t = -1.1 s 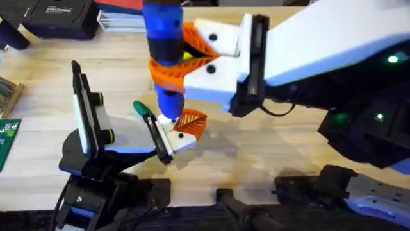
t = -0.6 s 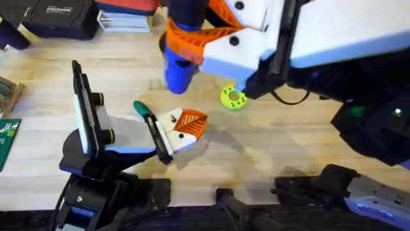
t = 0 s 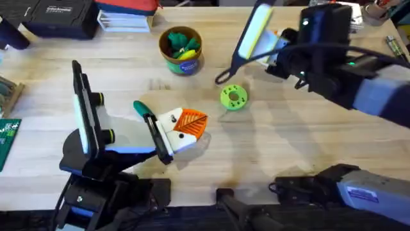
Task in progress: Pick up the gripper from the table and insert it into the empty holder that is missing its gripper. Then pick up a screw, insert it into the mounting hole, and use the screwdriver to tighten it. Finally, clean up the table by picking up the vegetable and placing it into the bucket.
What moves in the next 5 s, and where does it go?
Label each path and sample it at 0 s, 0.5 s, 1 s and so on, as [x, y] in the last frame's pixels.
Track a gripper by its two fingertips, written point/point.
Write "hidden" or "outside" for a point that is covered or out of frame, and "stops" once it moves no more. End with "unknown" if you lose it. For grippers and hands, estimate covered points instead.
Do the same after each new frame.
green toy cucumber: [143, 111] [143, 111] [143, 111] [143, 111] [143, 111] [143, 111] [143, 111] [144, 111] [158, 70] [167, 48] [168, 52]
left gripper: [206, 115]/[208, 117] [206, 115]/[208, 117] [206, 115]/[208, 117] [185, 99]/[201, 108] [163, 83]/[195, 99] [131, 94]/[164, 92] [126, 114]/[156, 101] [138, 114]/[152, 106] [151, 71]/[165, 62] [156, 48]/[179, 32] [152, 52]/[190, 26]
right gripper: [270, 51]/[275, 37] [261, 74]/[262, 63] [261, 87]/[269, 53] [254, 71]/[273, 45] [247, 55]/[277, 36] [246, 51]/[278, 35] [246, 51]/[278, 35] [245, 53]/[277, 35] stops

